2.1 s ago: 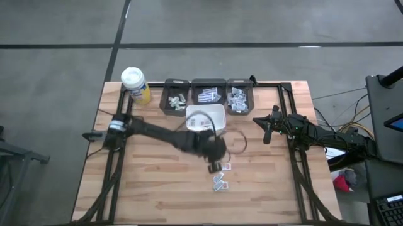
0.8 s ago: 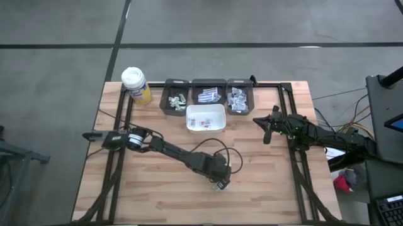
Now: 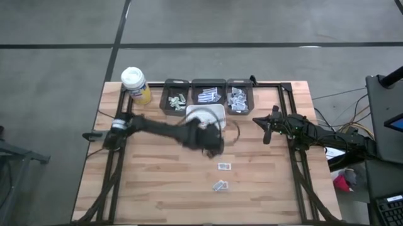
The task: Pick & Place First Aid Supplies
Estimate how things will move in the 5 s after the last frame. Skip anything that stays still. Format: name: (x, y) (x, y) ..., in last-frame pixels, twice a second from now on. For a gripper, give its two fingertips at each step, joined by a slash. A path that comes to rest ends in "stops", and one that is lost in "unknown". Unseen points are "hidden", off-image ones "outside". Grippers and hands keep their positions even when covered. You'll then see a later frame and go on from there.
robot's left gripper: (209, 133)/(209, 133) (205, 116)/(205, 117) (215, 127)/(217, 130) (225, 160)/(225, 163) (224, 164)/(225, 167) (222, 165)/(222, 165) (214, 156)/(214, 156) (216, 154)/(217, 156) (216, 156)/(218, 159) (212, 159)/(213, 162) (210, 161)/(210, 161)

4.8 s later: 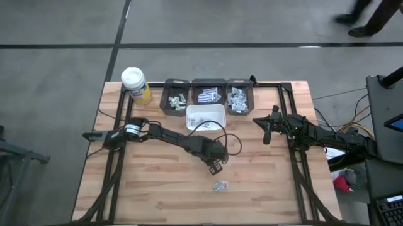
robot's left gripper: (210, 161)/(210, 161) (210, 154)/(211, 155) (217, 149)/(219, 152) (214, 150)/(217, 152) (210, 151)/(213, 152) (207, 154)/(208, 154) (204, 160)/(204, 160) (192, 152)/(192, 152) (196, 150)/(197, 151) (179, 130)/(180, 132) (161, 127)/(162, 129)
robot's right gripper: (252, 120)/(252, 120) (252, 120)/(252, 120) (252, 120)/(252, 120) (252, 120)/(252, 120) (252, 120)/(252, 120) (252, 120)/(252, 120) (252, 119)/(252, 119) (252, 119)/(252, 119) (251, 128)/(251, 128) (243, 135)/(243, 134) (209, 145)/(209, 144)

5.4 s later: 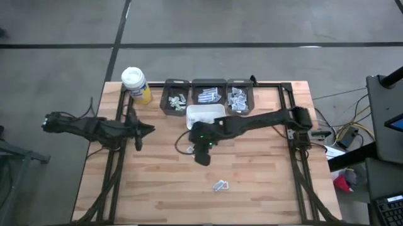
small white sachet: (192, 151) hidden hidden hidden hidden hidden hidden (211, 119) stops
robot's right gripper: (194, 151)/(194, 148) (188, 158)/(190, 151) (193, 155)/(195, 149) (200, 155)/(203, 151) (211, 156)/(211, 156) (207, 155)/(207, 155) (208, 119)/(208, 119) (215, 132)/(216, 127) (225, 177)/(223, 171) (223, 184)/(220, 178) (221, 188)/(218, 183)

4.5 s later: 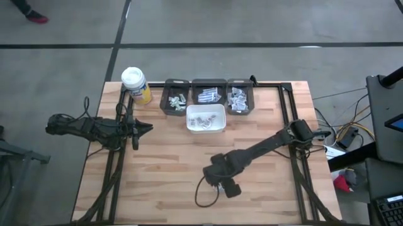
small white sachet: (218, 185) hidden hidden hidden hidden hidden hidden hidden (214, 122) stops
robot's right gripper: (223, 184)/(220, 178) (221, 188)/(218, 183) (222, 188)/(219, 183) (223, 182)/(223, 182) (207, 143)/(207, 143) (211, 123)/(211, 121) (221, 151)/(220, 146) (226, 176)/(225, 171) (230, 186)/(228, 180) (232, 184)/(231, 179) (231, 179)/(231, 178)

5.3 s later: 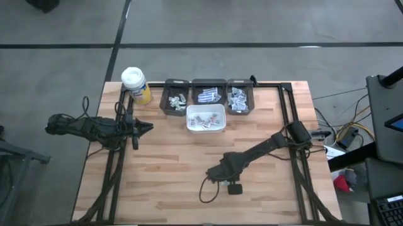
white and red sachet: (226, 181) (225, 179) (225, 179) (225, 179) hidden hidden hidden hidden hidden hidden (206, 122)
robot's right gripper: (232, 177)/(232, 177) (216, 145)/(216, 145) (213, 121)/(213, 121) (214, 141)/(214, 137) (220, 177)/(220, 171) (224, 178)/(225, 173) (226, 172)/(227, 171) (214, 145)/(214, 145) (208, 115)/(208, 115) (210, 114)/(210, 110) (213, 125)/(214, 122)

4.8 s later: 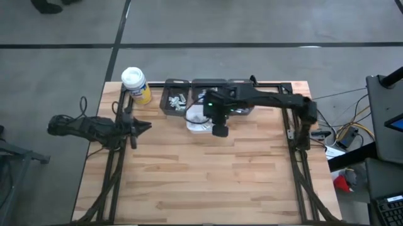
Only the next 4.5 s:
robot's right gripper: (213, 120)/(213, 117) (228, 131)/(229, 129) (238, 128)/(238, 125) (250, 127)/(249, 125) (250, 131)/(250, 128) stops

